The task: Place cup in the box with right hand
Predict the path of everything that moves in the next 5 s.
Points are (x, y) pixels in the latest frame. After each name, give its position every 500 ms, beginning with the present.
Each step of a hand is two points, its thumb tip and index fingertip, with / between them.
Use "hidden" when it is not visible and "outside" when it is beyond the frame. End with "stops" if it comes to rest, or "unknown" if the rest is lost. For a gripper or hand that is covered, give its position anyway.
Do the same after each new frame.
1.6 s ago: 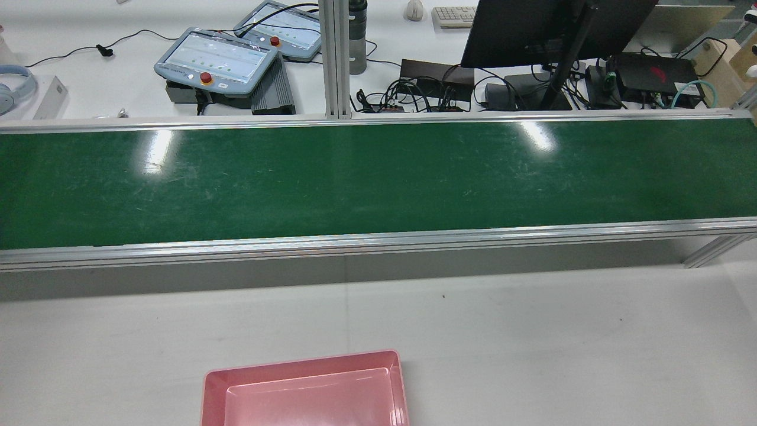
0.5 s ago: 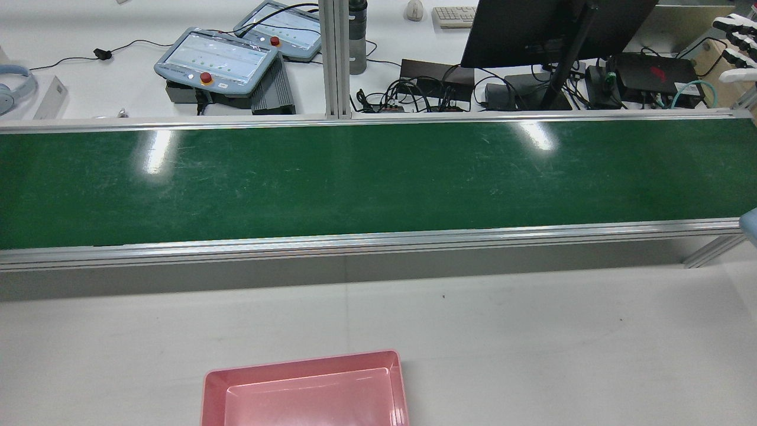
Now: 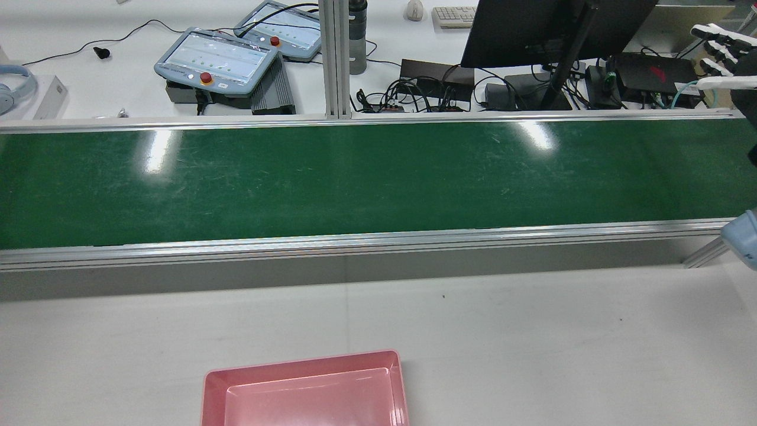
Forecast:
right robot hand: (698, 84)/(692, 28) (649, 103)/(644, 46) (601, 121)/(596, 63) (598, 125)/(597, 64) (602, 123)/(601, 63) (604, 118)/(604, 61) (609, 115)/(608, 58) (614, 112)/(613, 55) (618, 111)/(617, 53) (619, 108)/(619, 50) (622, 106)/(623, 47)
human hand on the left: outside outside outside outside outside outside outside outside outside (102, 41)/(114, 46) (83, 11)/(103, 18)

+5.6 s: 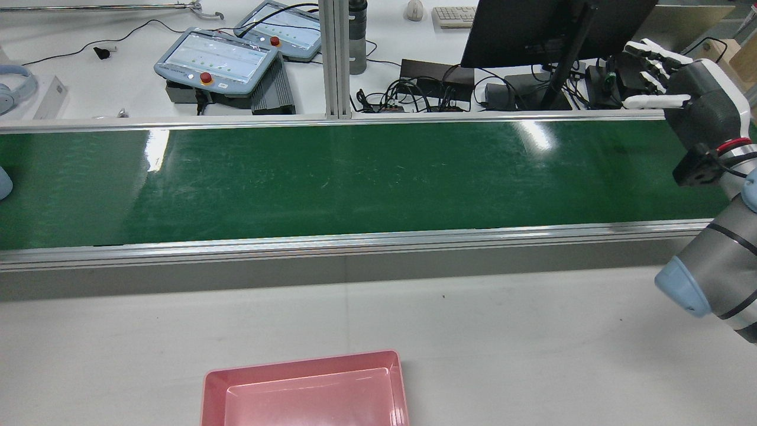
light blue plastic cup: (0, 170) (0, 169) (9, 168) (18, 167) (28, 166) (41, 165) (54, 165) (67, 164) (82, 163) (97, 163) (112, 162)
right robot hand: (623, 103)/(627, 44) (626, 102)/(628, 41) (622, 103)/(623, 41) (618, 104)/(618, 41) (618, 100)/(616, 36) (626, 88)/(624, 22) (635, 75)/(632, 8) (645, 67)/(643, 0) (641, 87)/(639, 19) (633, 110)/(629, 39) (631, 115)/(625, 43)

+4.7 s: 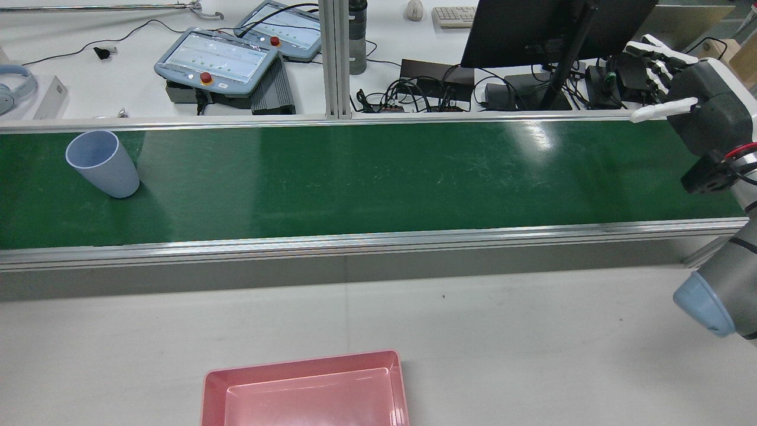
light blue plastic cup: (103, 162) (117, 162) (132, 162) (147, 161) (161, 160) (175, 160) (189, 160) (202, 160) (217, 159) (230, 159) (244, 158)
right robot hand: (632, 117)/(626, 44) (630, 114)/(624, 42) (629, 111)/(624, 42) (627, 113)/(623, 44) (621, 117)/(617, 48) (614, 122)/(611, 53) (608, 126)/(606, 55) (606, 128)/(604, 55) (604, 129)/(601, 55) stops

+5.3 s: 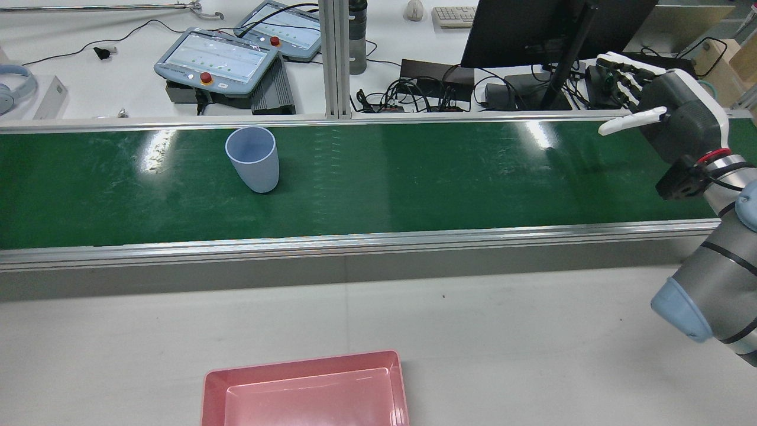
light blue plastic cup: (253, 157) (266, 157) (281, 157) (294, 157) (308, 156) (321, 156) (335, 156) (349, 155) (362, 155) (375, 154) (388, 154)
right robot hand: (600, 131)/(595, 58) (591, 131)/(587, 58) (587, 132)/(582, 60) (586, 134)/(580, 61) (585, 136)/(579, 62) (582, 138)/(575, 63) (577, 141)/(570, 67) (572, 145)/(564, 70) (568, 148)/(560, 73) (565, 152)/(555, 77) (563, 148)/(551, 80)

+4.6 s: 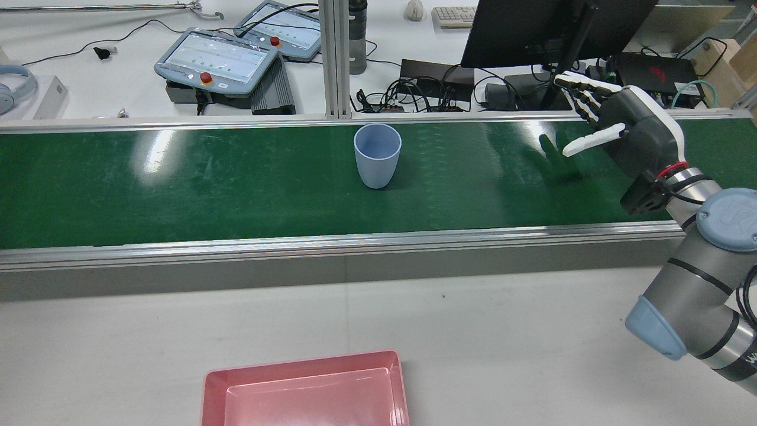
light blue plastic cup: (377, 154) (390, 154) (403, 154) (416, 153) (430, 153) (443, 153) (455, 152) (468, 151) (480, 151) (493, 151) (504, 150)
right robot hand: (564, 153)/(555, 78) (563, 147)/(550, 80) (554, 148)/(540, 85) (545, 151)/(531, 87) (545, 151)/(530, 90) (547, 153)/(531, 96) (541, 155)/(526, 97) (533, 161)/(520, 102) (523, 169)/(511, 108) (512, 176)/(500, 112) (502, 179)/(493, 116)

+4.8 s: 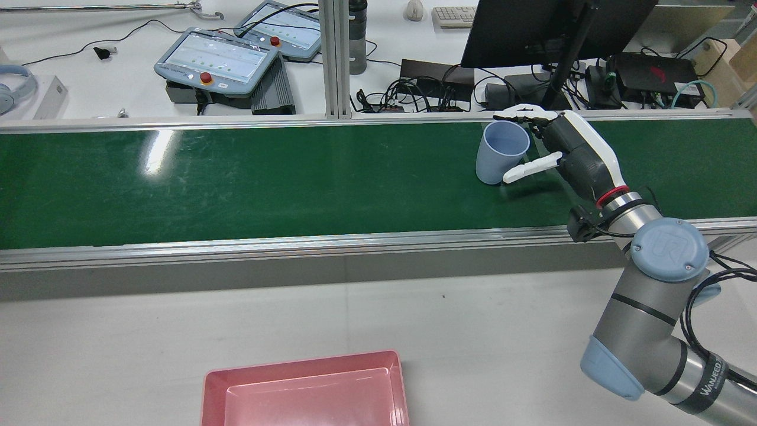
light blue plastic cup: (502, 150) (509, 149) (517, 148) (524, 142) (527, 125) (523, 111) (475, 172) (434, 238) (394, 290) (366, 323) (351, 349)
right robot hand: (504, 179)/(493, 115) (500, 178)/(492, 118) (496, 178)/(491, 121) (495, 172)/(490, 119) (499, 151)/(492, 106) (494, 137)/(483, 95) (455, 204)/(434, 166) (421, 272)/(391, 238) (383, 325)/(350, 291) (352, 356)/(324, 320) (335, 382)/(308, 342)

